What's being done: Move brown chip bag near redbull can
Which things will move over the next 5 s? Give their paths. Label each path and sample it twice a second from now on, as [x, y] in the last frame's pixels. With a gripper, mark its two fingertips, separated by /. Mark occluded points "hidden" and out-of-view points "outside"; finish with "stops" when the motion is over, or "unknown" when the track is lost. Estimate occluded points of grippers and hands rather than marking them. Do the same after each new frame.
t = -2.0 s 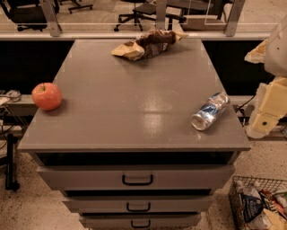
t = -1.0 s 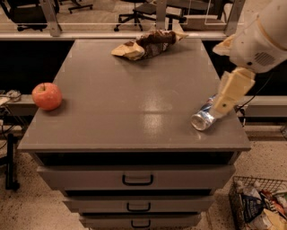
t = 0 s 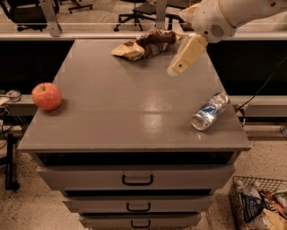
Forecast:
robot gripper with yellow fingers: [171, 73]/[180, 15] [160, 63]/[174, 9] [146, 49]/[164, 2] [140, 49]/[158, 4] [141, 57]/[156, 10] [141, 60]/[153, 15] [139, 62]/[149, 18] [135, 61]/[143, 23] [134, 55]/[137, 31] [136, 50]/[137, 37] [138, 46]/[138, 38]

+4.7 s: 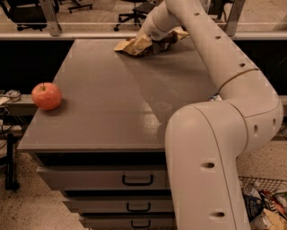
brown chip bag: [152, 42] [153, 41] [154, 41] [155, 41] [155, 44] [157, 48] [162, 55] [172, 66] [187, 81] [191, 81] [195, 81]
robot gripper with yellow fingers: [136, 49]/[137, 40] [139, 45]/[139, 37] [141, 42]/[141, 36] [142, 41]/[142, 35] [142, 42]/[141, 36] [141, 47]/[140, 41] [141, 54]/[140, 48] [147, 66]/[145, 59] [163, 85]/[161, 78] [168, 88]/[165, 80] [173, 90]/[170, 81]

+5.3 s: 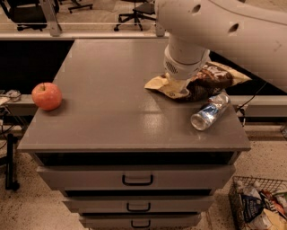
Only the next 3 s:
robot gripper with yellow fingers: [176, 91]/[173, 83] [172, 96]/[179, 73] [168, 99]/[184, 63] [163, 100]/[189, 54] [178, 80]/[203, 38] [203, 48]/[221, 19] [227, 17]/[240, 0]

